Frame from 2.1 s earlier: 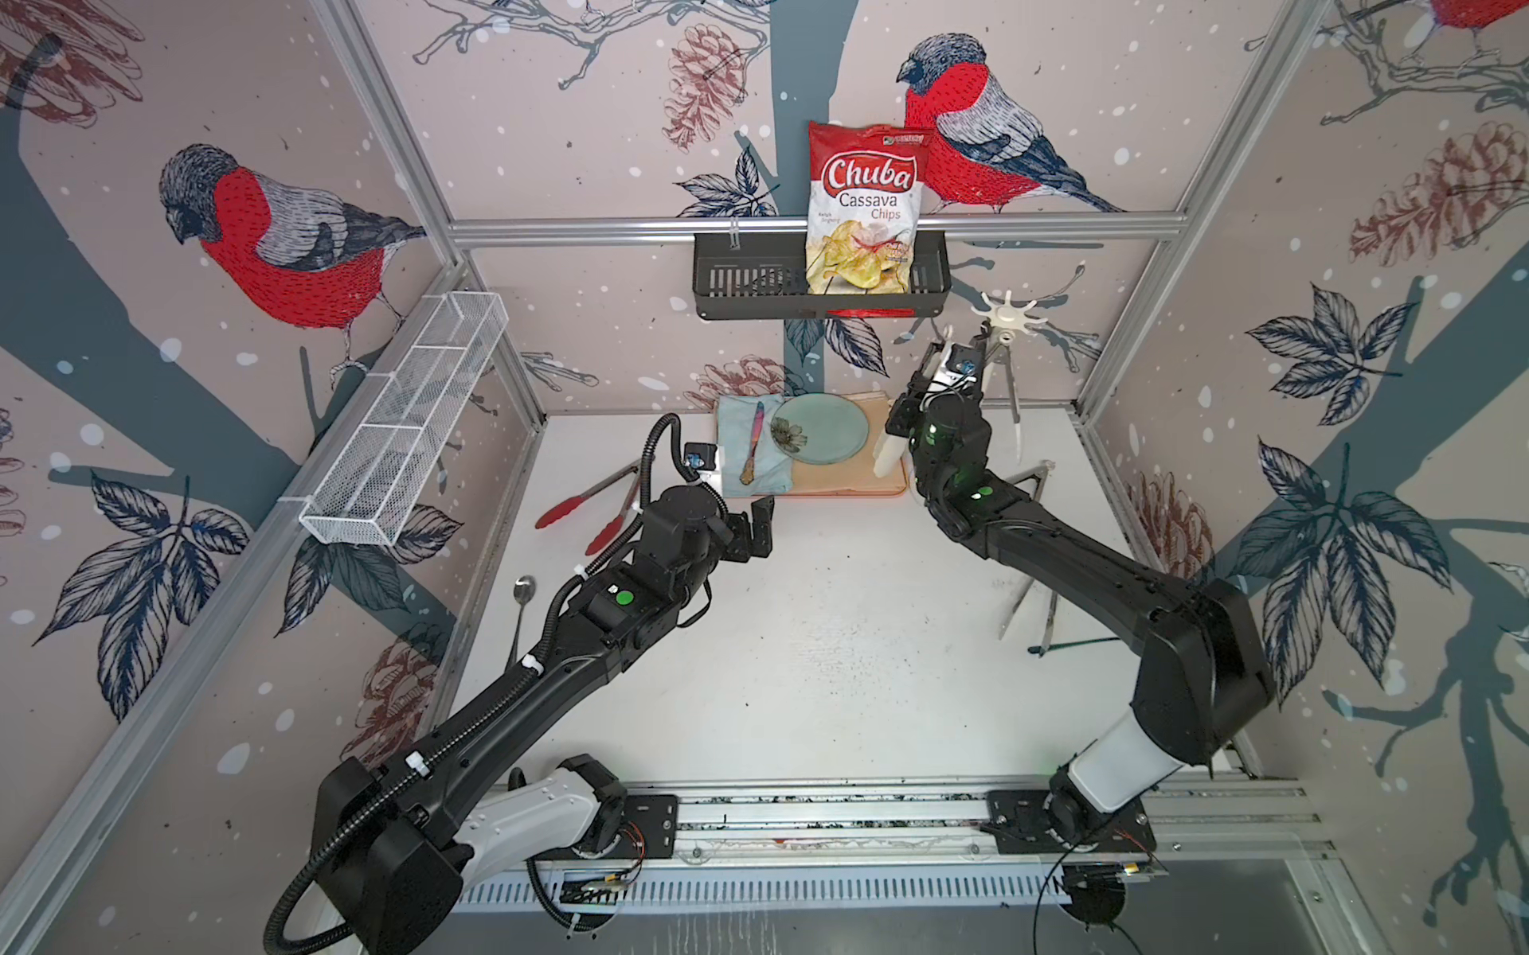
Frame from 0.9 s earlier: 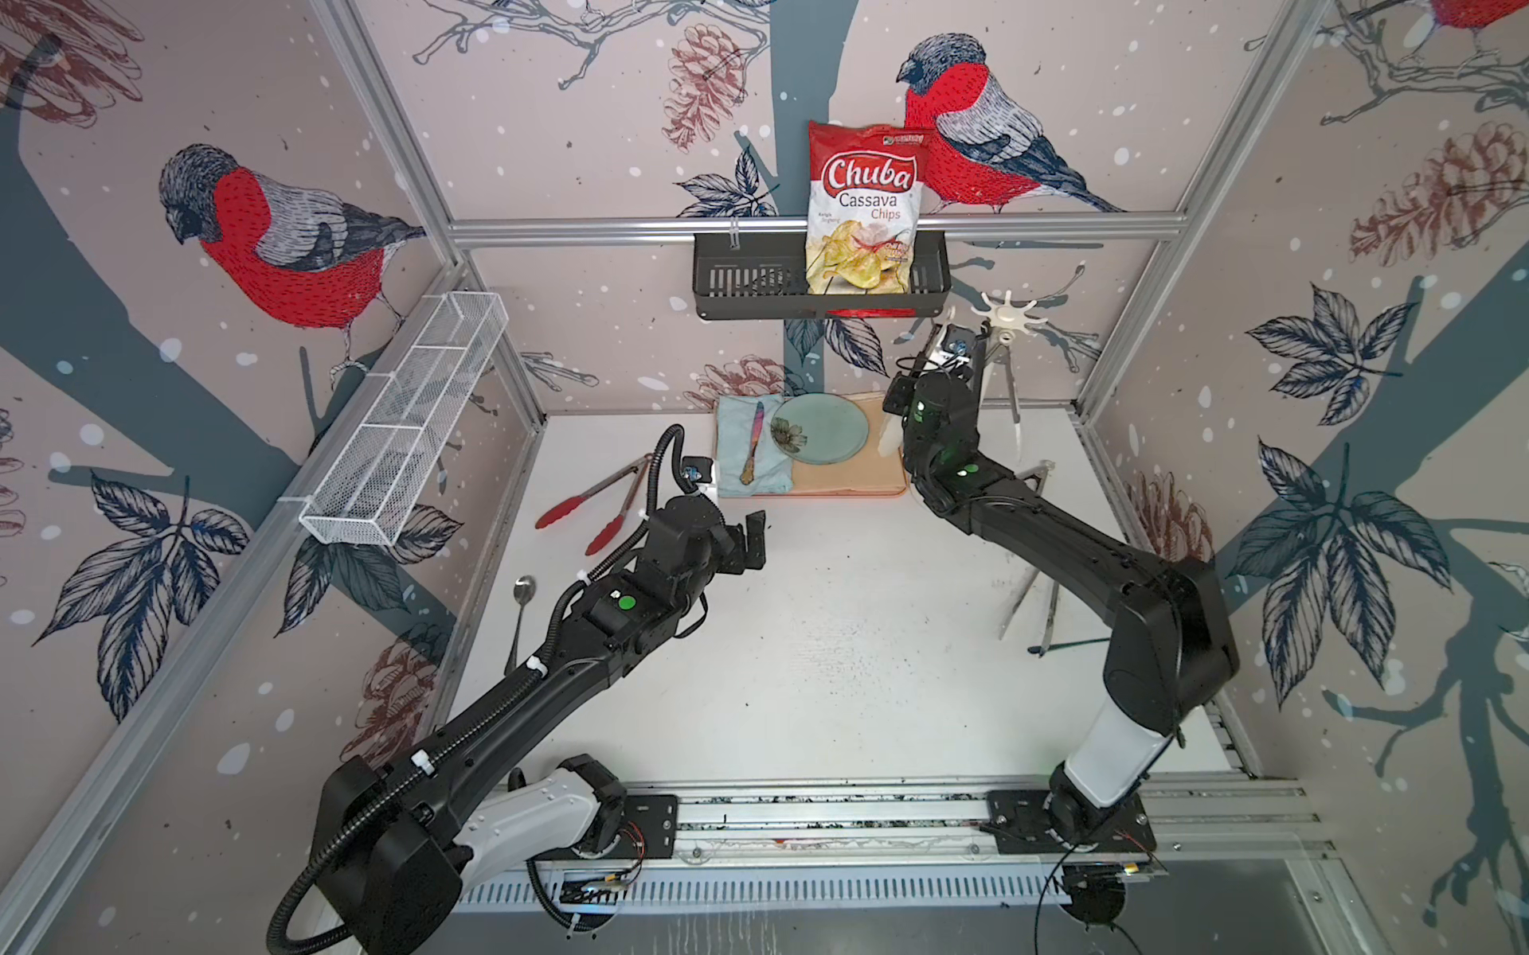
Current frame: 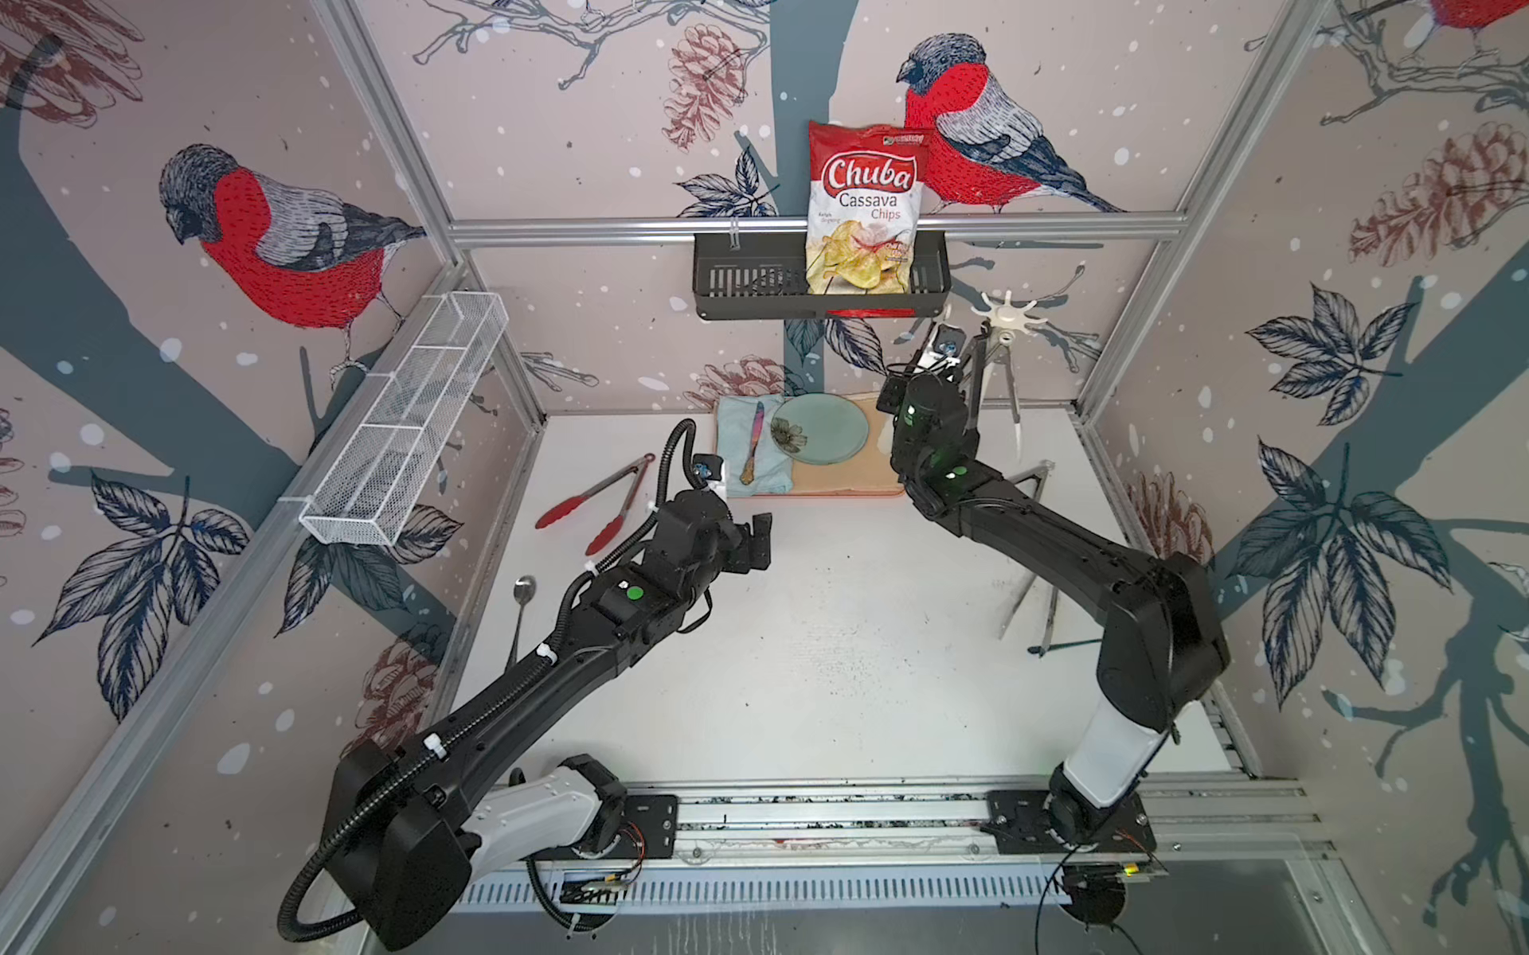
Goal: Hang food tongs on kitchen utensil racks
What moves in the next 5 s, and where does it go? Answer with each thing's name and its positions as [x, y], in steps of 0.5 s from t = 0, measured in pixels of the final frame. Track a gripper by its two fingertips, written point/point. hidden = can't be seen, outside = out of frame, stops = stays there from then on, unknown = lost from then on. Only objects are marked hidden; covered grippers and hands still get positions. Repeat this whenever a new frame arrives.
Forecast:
black-tipped tongs: [915, 380] [929, 387] [944, 384] stops
robot's left gripper: [705, 512]/[768, 518] [704, 520]/[766, 526] [700, 524]/[762, 530] [697, 531]/[758, 537] [692, 544]/[753, 550] stops

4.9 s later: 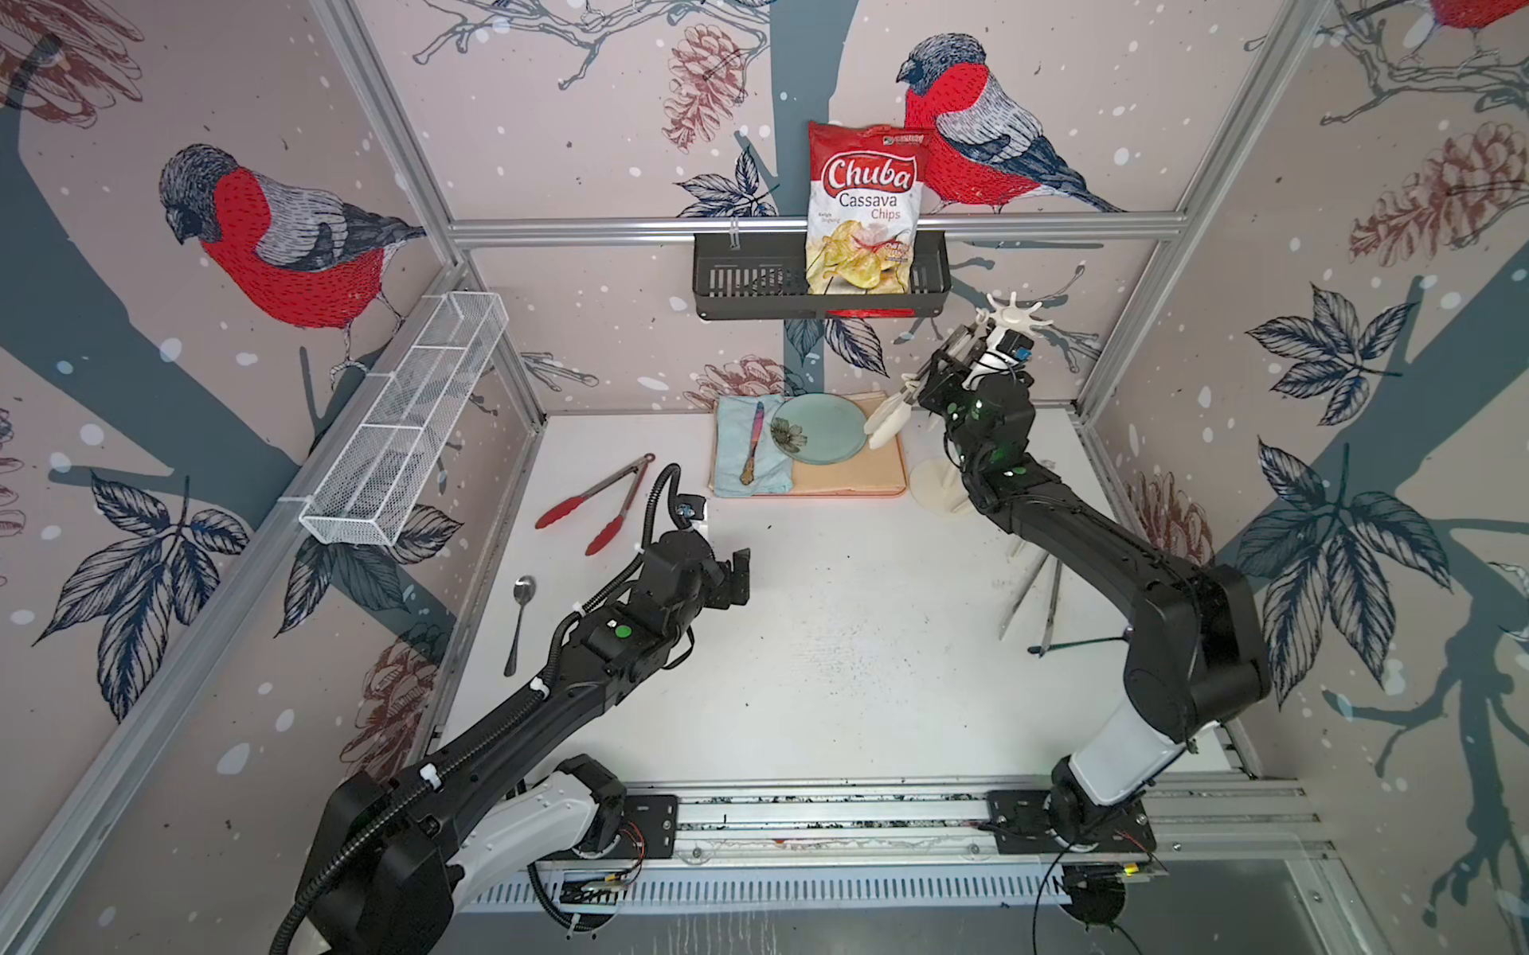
black-tipped tongs: [948, 382] [956, 387] [968, 390] stops
red tongs: [600, 499] [600, 499] [600, 499] [600, 499] hidden [600, 499] [602, 499] [604, 500] [615, 505] [639, 498] [698, 496]
robot's left gripper: [685, 547]/[746, 553] [686, 544]/[747, 551] [683, 533]/[745, 539] [654, 512]/[715, 508] [608, 509]/[647, 500] [612, 479]/[636, 476] [616, 488]/[637, 486] [629, 487]/[634, 487] [638, 488]/[641, 487] [665, 469]/[669, 469] [734, 471]/[738, 471]
robot's right gripper: [937, 352]/[945, 356] [931, 345]/[952, 356] [919, 343]/[960, 362] [916, 388]/[961, 401] [922, 462]/[964, 470] [932, 481]/[973, 489] [941, 486]/[983, 496] [976, 460]/[1020, 477] [1022, 447]/[1065, 469] [997, 468]/[1034, 488] [932, 492]/[964, 499]

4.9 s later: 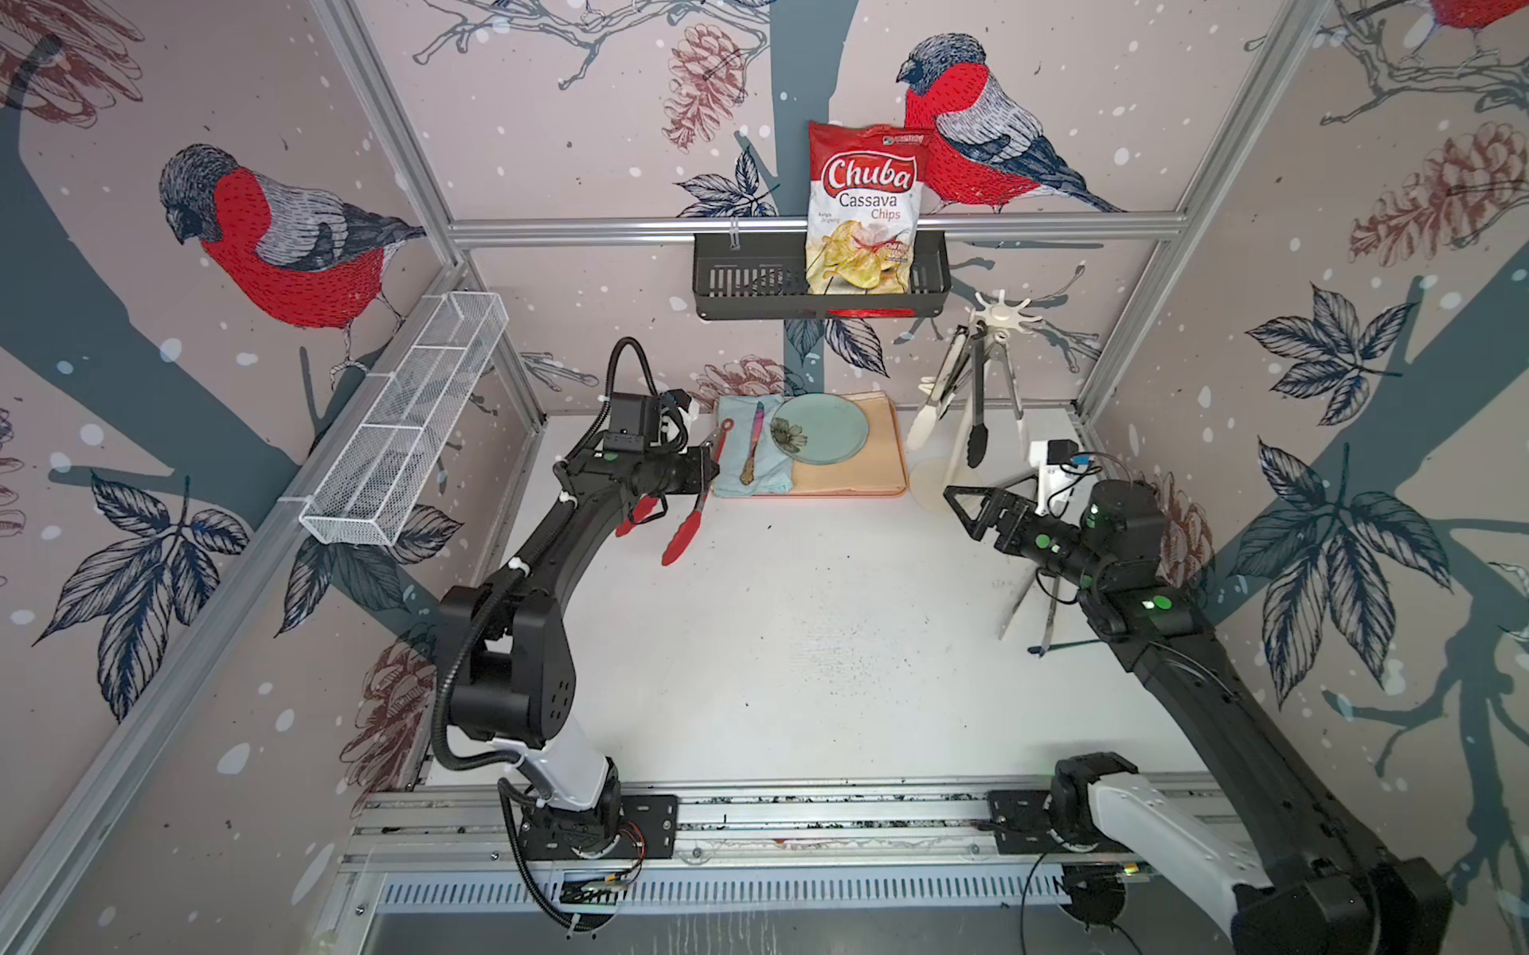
red tongs: [678, 494] [752, 502] [813, 510] [835, 517] [846, 522] [856, 524] [868, 523] [888, 514] [963, 519] [1033, 505] [1058, 462]
robot's left gripper: [712, 470]/[717, 470] [788, 483]/[792, 484] [842, 489]/[846, 490] [864, 497]/[868, 498] [876, 501]/[880, 503] [882, 506]/[886, 508] [894, 504]/[898, 506] [888, 496]/[923, 512] [878, 492]/[928, 517] [847, 506]/[898, 530] [821, 513]/[873, 533]
robot's right gripper: [948, 490]/[982, 501] [892, 489]/[922, 490] [870, 481]/[905, 483] [870, 479]/[902, 482] [876, 471]/[902, 476] [879, 470]/[898, 474] [888, 467]/[895, 469] [906, 462]/[913, 463] [980, 469]/[989, 471] [1061, 452]/[1073, 454] [1064, 393]/[1078, 394]

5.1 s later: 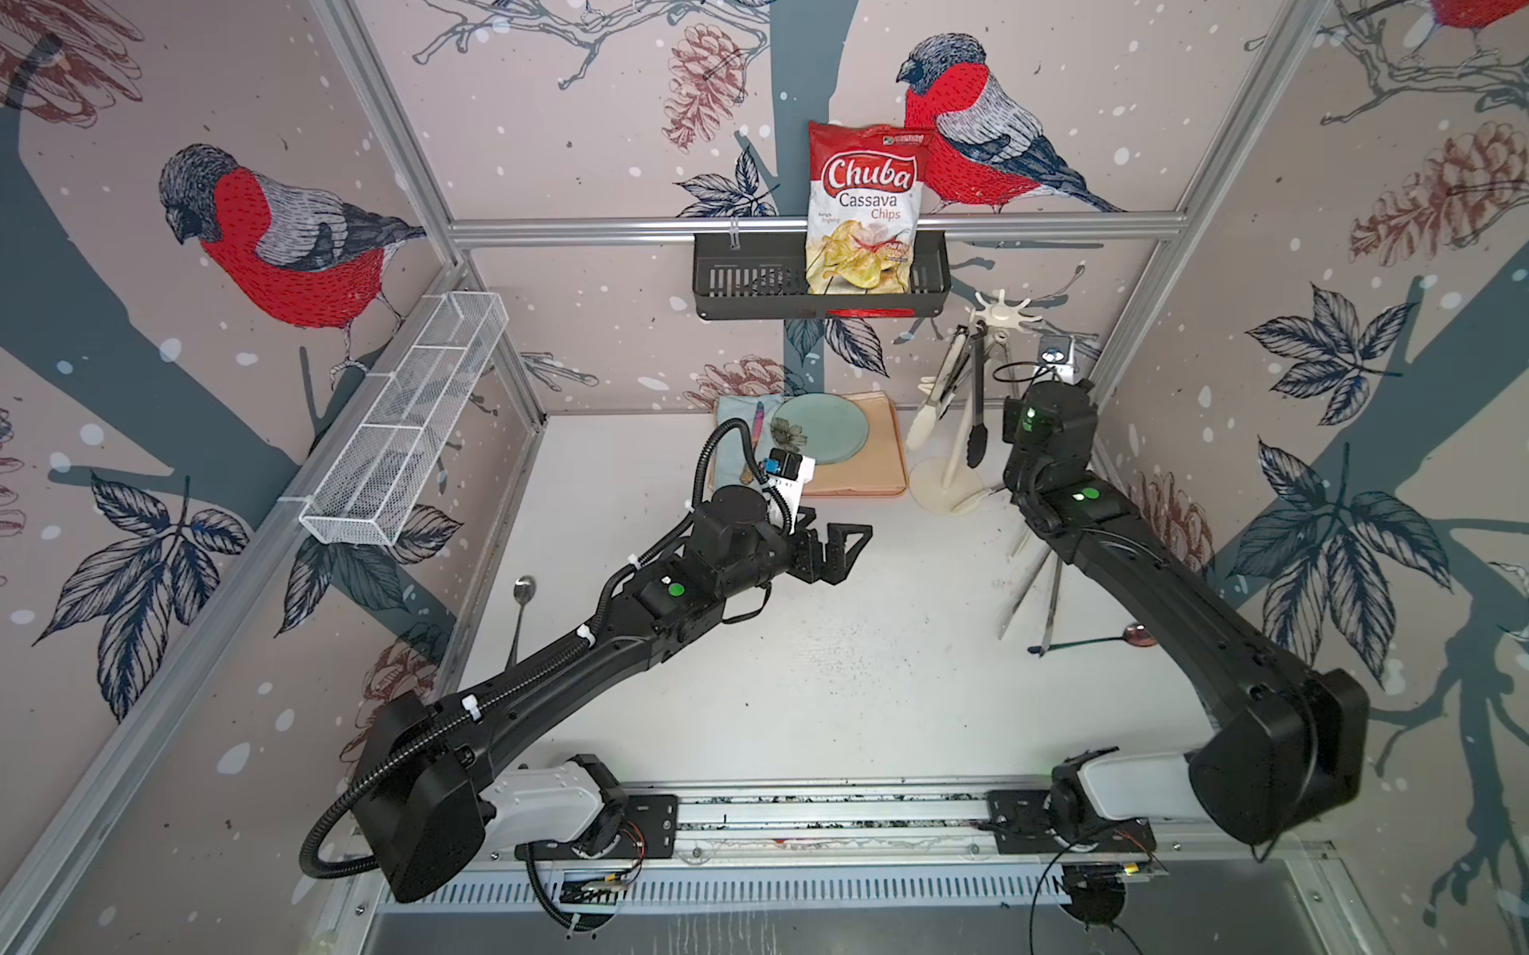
red tongs: [1061, 449] [1043, 411] [1032, 396] [1022, 393] hidden hidden [996, 397] stops
robot's left gripper: [816, 513]/[869, 531] [811, 516]/[864, 531] [813, 511]/[865, 525] [812, 512]/[865, 524] [812, 511]/[865, 524] [817, 510]/[869, 523] [819, 509]/[871, 523] [813, 502]/[864, 515] [802, 471]/[853, 486] [789, 429]/[842, 447] [761, 442]/[816, 464]
robot's right gripper: [1053, 383]/[1066, 384] [1028, 371]/[1041, 371] [1027, 358]/[1039, 359] [1022, 353]/[1034, 353] [1011, 352]/[1023, 352] [1009, 353]/[1023, 353] [1006, 349]/[1050, 348] [1016, 335]/[1093, 340] [1087, 355]/[1163, 380] [1079, 503]/[1122, 535] [1059, 563]/[1083, 582]

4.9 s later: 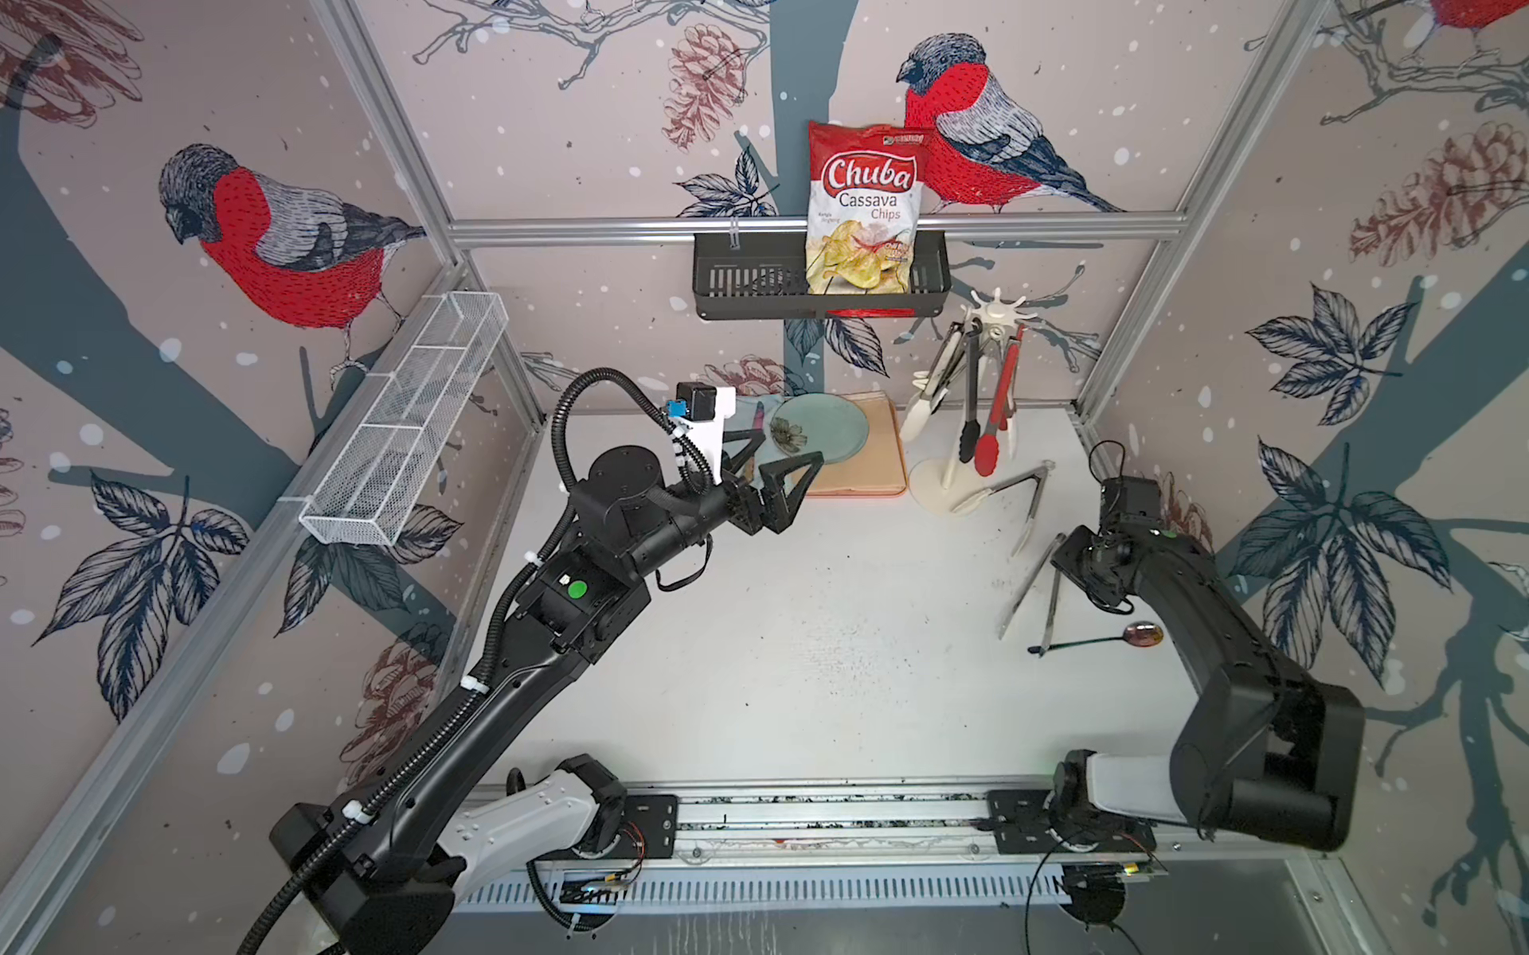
steel slotted tongs: [1039, 592] [1039, 592] [1039, 591] [1035, 577] [1059, 543] [1097, 485] [1079, 449] [1062, 413] [1047, 400] [1033, 397] [1022, 394]
robot's left gripper: [765, 433]/[819, 457] [747, 476]/[802, 495] [742, 472]/[799, 490] [743, 470]/[800, 488] [743, 470]/[800, 489] [746, 476]/[802, 497] [760, 485]/[813, 506] stops
robot's right gripper: [1061, 561]/[1085, 581] [1052, 579]/[1068, 591] [1051, 583]/[1064, 591] [1051, 572]/[1053, 573] [1082, 527]/[1085, 528] [1124, 464]/[1126, 464] [1109, 400]/[1111, 399] [1069, 377]/[1070, 376] [1051, 363]/[1053, 362] [1038, 364]/[1040, 363] [1027, 371]/[1029, 370]

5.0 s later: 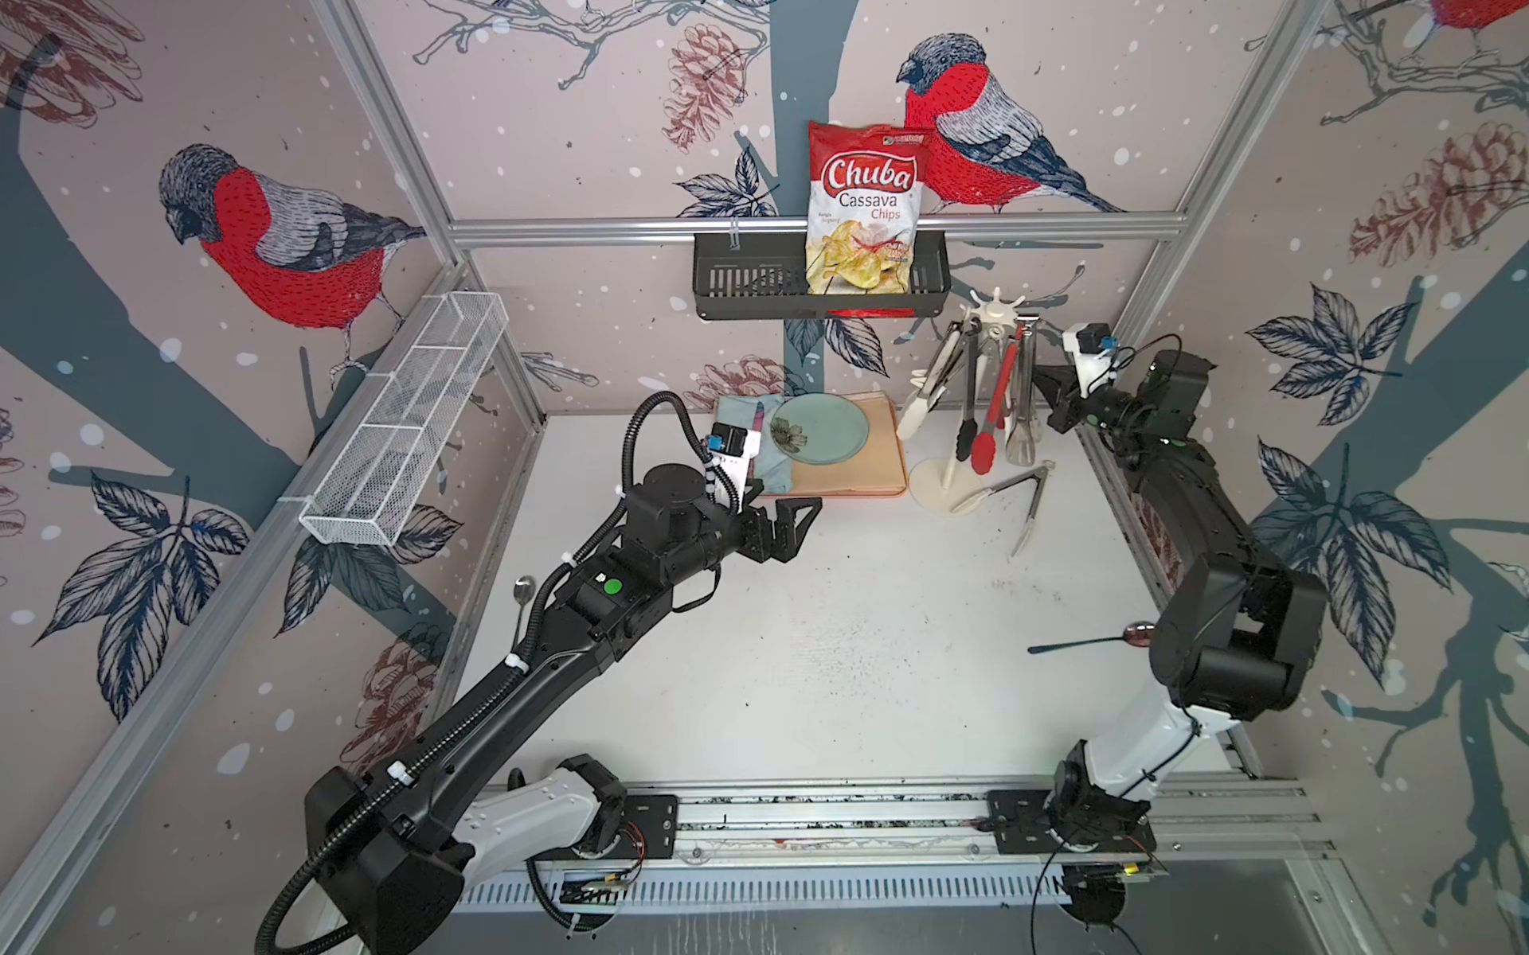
slim cream-tipped tongs: [1015, 499] [1015, 499] [1015, 499] [1015, 499] [1015, 499] [1015, 499] [1015, 499] [1015, 499] [1015, 501] [1035, 501] [1058, 495]
robot's right gripper: [1028, 371]/[1029, 370] [1020, 376]/[1036, 365] [1040, 370]/[1081, 355] [1088, 370]/[1149, 375] [1100, 455]/[1139, 480] [1059, 488]/[1087, 509] [1043, 482]/[1067, 500] [1032, 485]/[1051, 497] [1034, 494]/[1041, 498] [1044, 496]/[1048, 498] [1087, 481]/[1092, 482]

